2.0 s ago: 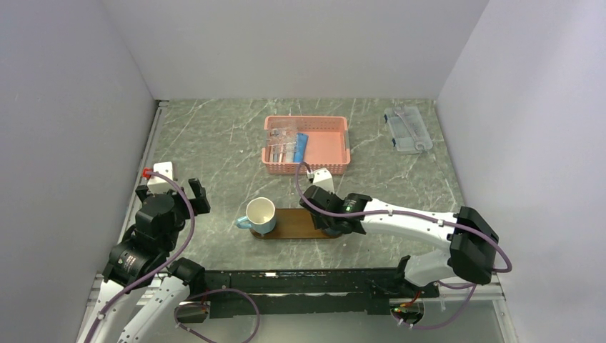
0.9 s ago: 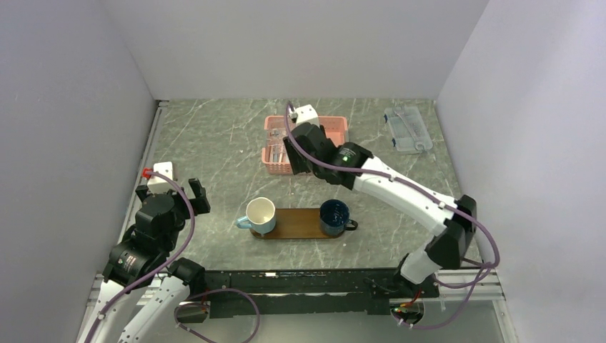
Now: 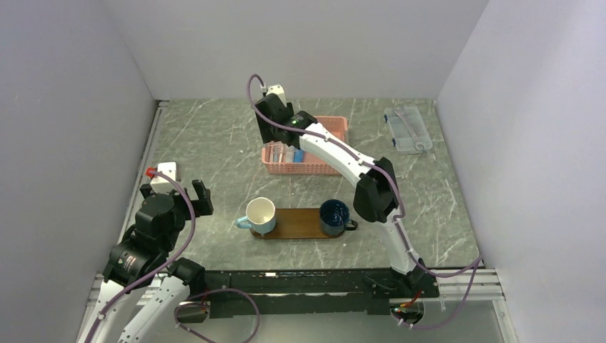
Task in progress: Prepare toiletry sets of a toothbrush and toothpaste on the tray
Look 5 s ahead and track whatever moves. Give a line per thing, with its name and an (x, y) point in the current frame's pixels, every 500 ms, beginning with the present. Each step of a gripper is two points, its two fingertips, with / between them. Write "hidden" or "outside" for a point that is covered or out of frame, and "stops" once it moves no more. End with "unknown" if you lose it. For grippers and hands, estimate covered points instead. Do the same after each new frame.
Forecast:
clear plastic holder: (282, 141) (282, 141) (282, 141) (282, 141) (283, 141) (285, 139) (288, 128) (292, 138) (296, 156) (300, 173) (299, 184)
robot's right gripper: (270, 134)/(287, 130) (273, 130)/(286, 128) (275, 131)/(286, 130) (277, 135)/(288, 134) (284, 136)/(290, 136) (284, 135)/(290, 135) (289, 123)/(294, 123) (295, 122)/(300, 122) (293, 145)/(298, 144) (300, 163)/(305, 163) (297, 177)/(303, 177)

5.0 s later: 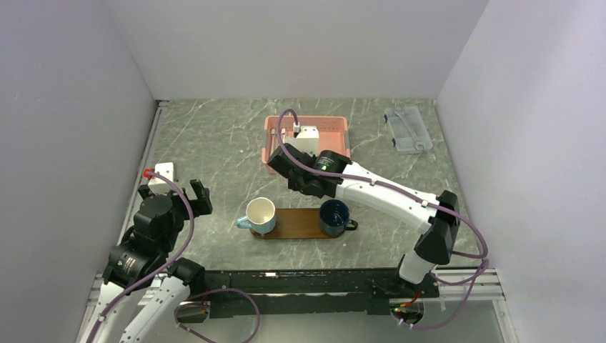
clear plastic holder: (299, 185) (298, 195) (297, 201) (298, 208) (298, 212) (298, 215) stops
robot's right gripper: (297, 178)/(302, 178) (295, 188)/(300, 188) (297, 194)/(303, 193) (299, 202)/(305, 202) (297, 207)/(303, 207) (296, 213)/(301, 212) (298, 216)/(303, 215) stops

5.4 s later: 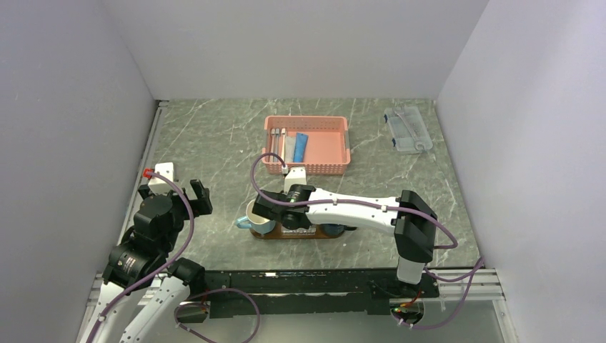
robot's left gripper: (174, 192)/(207, 189) (174, 192)/(207, 189) (175, 192)/(208, 189) (178, 191)/(211, 189) (187, 191)/(219, 191) (204, 192)/(233, 198) (207, 192)/(235, 198) stops
robot's right gripper: (296, 217)/(303, 217) (294, 214)/(303, 214) (291, 200)/(303, 198) (306, 157)/(319, 156) (299, 131)/(312, 130) (299, 136)/(312, 137) (295, 146)/(307, 148) (296, 150)/(306, 152) (295, 151)/(300, 153) (295, 146)/(298, 146) (297, 117)/(300, 117)

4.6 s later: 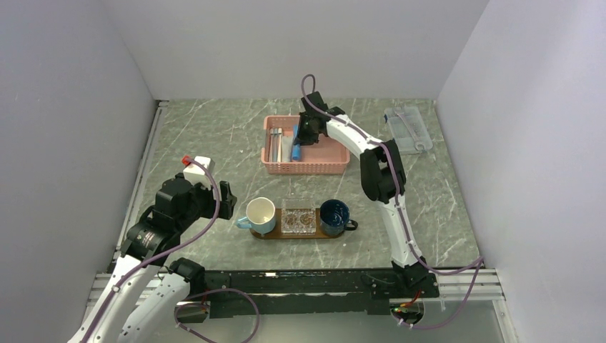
blue toothpaste tube: (297, 143) (294, 147) (289, 157) (285, 169) (287, 195) (287, 213) (285, 216) (284, 215) (285, 215) (284, 214) (283, 209)
robot's left gripper: (207, 192)/(235, 198) (209, 185)/(237, 192) (223, 170)/(248, 182) (238, 177)/(258, 193) (251, 193)/(263, 210) (262, 202)/(269, 214) (267, 206)/(271, 213) (267, 209)/(269, 212) (269, 210)/(269, 211) stops
robot's right gripper: (296, 143)/(299, 144) (298, 116)/(301, 116) (291, 140)/(294, 139) (286, 177)/(288, 174) (291, 206)/(292, 202) (288, 220)/(288, 216) (283, 222)/(283, 218) (283, 221)/(284, 216) (283, 220)/(284, 216) (282, 223)/(286, 210) (294, 216)/(303, 198)

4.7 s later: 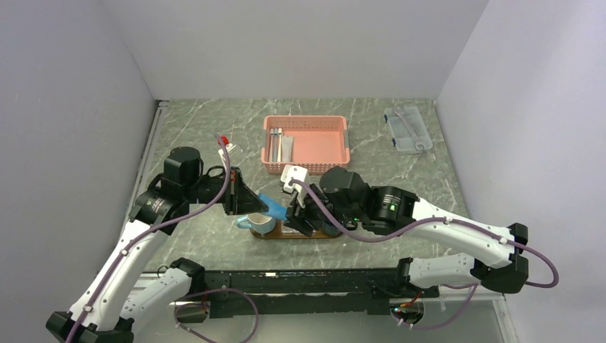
blue toothpaste tube: (282, 212) (283, 206) (284, 200) (287, 196) (290, 192) (291, 193) (291, 194) (290, 197) (290, 202) (291, 205) (291, 207)
robot's left gripper: (267, 208)/(267, 208) (270, 204)/(270, 204) (275, 196)/(275, 196) (281, 188)/(281, 188) (288, 189)/(289, 189) (289, 190)/(290, 190) (290, 190)/(290, 190) (290, 192)/(290, 193) (291, 197)/(291, 197) stops
robot's right gripper: (284, 223)/(290, 205) (299, 210)/(311, 194) (322, 196)/(340, 188) (332, 199)/(350, 195) stops

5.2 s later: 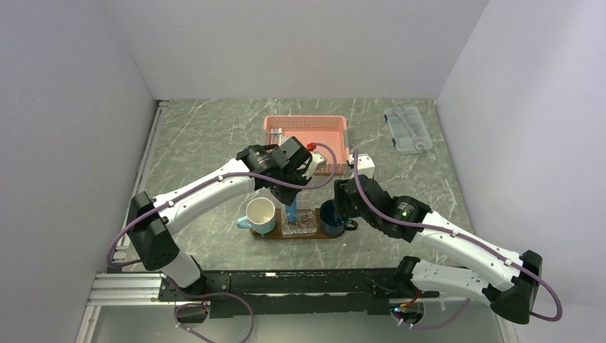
robot's left gripper: (291, 202)/(291, 202) (291, 202)/(291, 202) (291, 203)/(291, 203) (291, 203)/(292, 203) (288, 199)/(293, 205) (284, 193)/(296, 205) (273, 178)/(290, 193) (245, 175)/(272, 193) (223, 179)/(252, 196) stops
robot's right gripper: (335, 201)/(353, 197) (335, 201)/(353, 197) (335, 201)/(353, 197) (335, 201)/(352, 197) (335, 201)/(352, 198) (334, 200)/(352, 196) (322, 184)/(341, 180) (306, 157)/(325, 154) (290, 148)/(309, 146) (285, 153)/(302, 153) (281, 152)/(297, 153)

